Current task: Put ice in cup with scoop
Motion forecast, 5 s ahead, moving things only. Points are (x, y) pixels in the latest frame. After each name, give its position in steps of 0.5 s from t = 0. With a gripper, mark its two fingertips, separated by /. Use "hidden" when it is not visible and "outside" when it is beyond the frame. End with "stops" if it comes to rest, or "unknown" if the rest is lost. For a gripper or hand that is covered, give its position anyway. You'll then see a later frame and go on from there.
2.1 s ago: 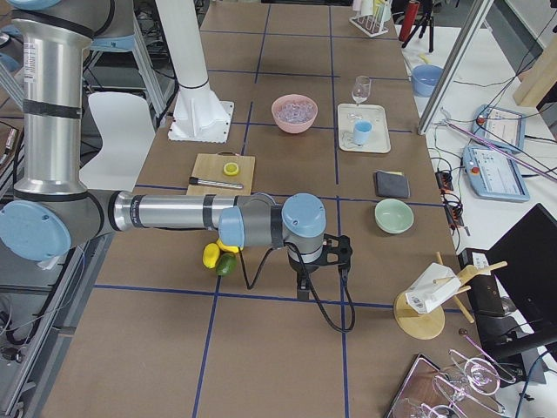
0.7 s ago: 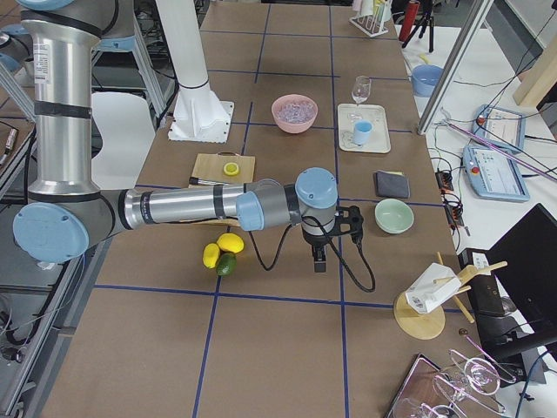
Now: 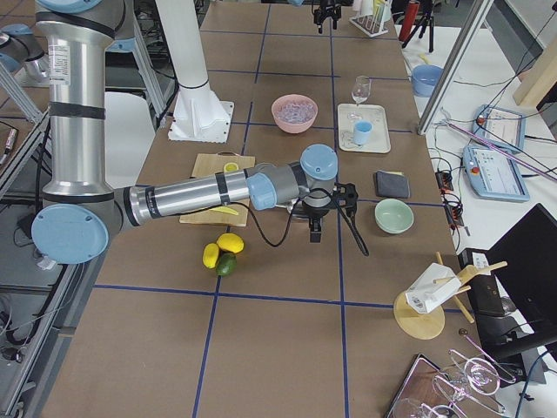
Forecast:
metal scoop: (298, 206) (298, 206) (298, 206) (298, 206) (298, 206) (298, 206) (304, 194) (312, 177) (321, 160) (324, 150) (325, 144)
robot's left gripper: (333, 31)/(320, 34) (326, 45)/(311, 47) (325, 50)/(309, 51) stops
robot's right gripper: (314, 212)/(314, 238) (303, 186)/(300, 209) (282, 186)/(278, 207) (275, 194)/(273, 214) (276, 194)/(274, 213) (274, 204)/(273, 209) (276, 194)/(275, 198) (288, 173)/(288, 178) (298, 162)/(300, 167) (302, 157)/(304, 161) (313, 153)/(316, 156)

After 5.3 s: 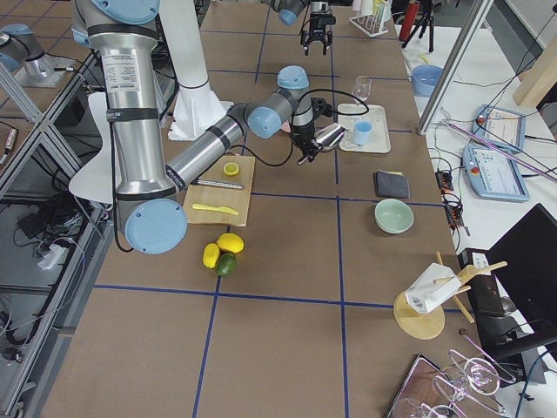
metal scoop: (326, 141) (318, 132) (310, 123) (304, 116) (300, 111) (296, 107) (294, 106) (293, 108) stops
robot's left gripper: (323, 56)/(307, 56) (322, 61)/(304, 62) (313, 82)/(294, 82) (308, 95)/(289, 95) stops
robot's right gripper: (307, 157)/(311, 160) (299, 141)/(304, 143) (297, 132)/(302, 134) (295, 128)/(300, 129) (294, 119)/(300, 120) (289, 111)/(294, 111) (289, 110)/(294, 111) (288, 112)/(293, 112) (289, 115)/(294, 115) stops

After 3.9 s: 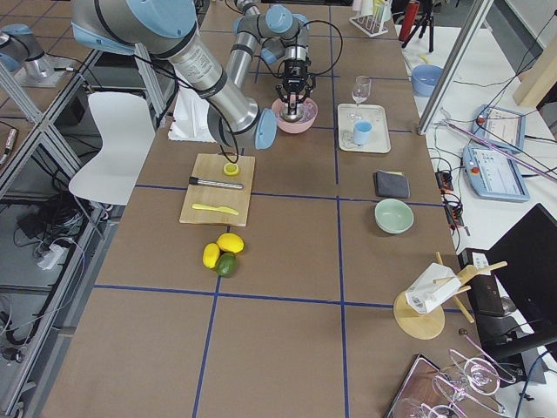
metal scoop: (292, 111) (292, 111) (292, 112) (293, 113) (293, 113) (294, 115) (295, 117) (297, 119) (299, 119) (301, 117) (304, 116)
robot's right gripper: (289, 115)/(294, 115) (288, 115)/(293, 116) (289, 118)/(294, 119) (289, 119)/(295, 119) (289, 123)/(294, 123) (291, 128)/(296, 128) (293, 134)/(297, 134) (294, 141)/(299, 141) (296, 139)/(300, 138) (296, 137)/(301, 137) (300, 131)/(304, 131)

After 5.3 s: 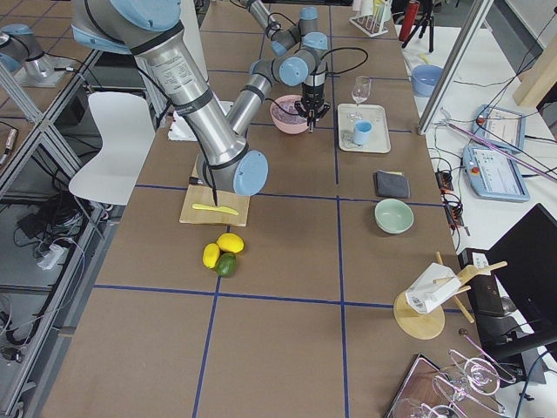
metal scoop: (313, 110) (331, 112) (348, 115) (349, 120) (349, 124) (348, 124) (348, 124) (347, 124) (348, 123) (348, 122) (351, 129)
robot's left gripper: (321, 86)/(304, 88) (336, 68)/(319, 73) (347, 38)/(333, 44) (347, 9)/(336, 17) outside/(331, 7) stops
robot's right gripper: (308, 125)/(313, 126) (328, 126)/(333, 127) (331, 133)/(336, 136) (332, 138)/(337, 140) (330, 138)/(334, 140) (331, 134)/(335, 136) (331, 131)/(335, 133) (331, 128)/(335, 130) stops

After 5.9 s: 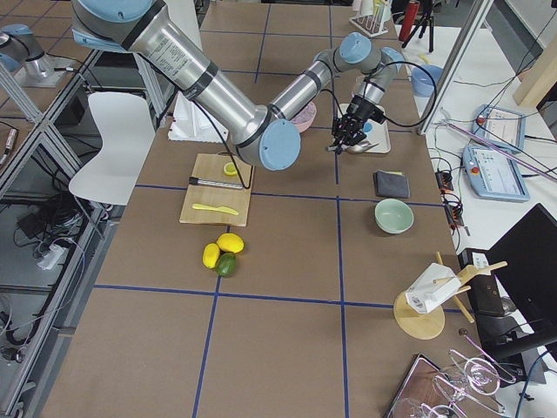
metal scoop: (356, 146) (339, 163) (323, 181) (308, 196) (302, 203) (299, 206) (297, 208) stops
robot's left gripper: outside/(330, 5) outside/(330, 6) outside/(329, 6) outside/(329, 6) outside/(328, 7) outside/(329, 7) outside/(329, 7) outside/(329, 7) (339, 1)/(329, 8) outside/(323, 6) outside/(317, 1)
robot's right gripper: (332, 151)/(336, 154) (317, 166)/(319, 169) (288, 183)/(288, 186) (276, 200)/(276, 204) (273, 206)/(273, 210) (270, 208)/(270, 212) (269, 208)/(268, 213) (273, 198)/(272, 215) (299, 181)/(298, 201) (315, 190)/(318, 212) (314, 226)/(321, 252)

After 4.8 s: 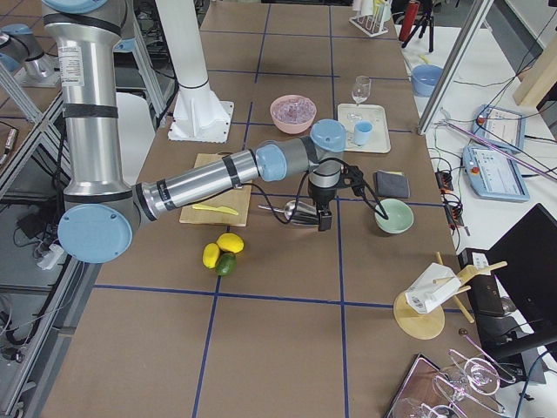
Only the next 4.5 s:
robot's left gripper: outside/(320, 3) outside/(315, 0) outside outside/(309, 0) outside stops
robot's right gripper: (316, 207)/(322, 231) (311, 240)/(320, 267) (316, 246)/(325, 274) (314, 254)/(319, 284) (312, 259)/(315, 289) (311, 262)/(313, 292) (313, 264)/(315, 295) (316, 264)/(315, 296) stops

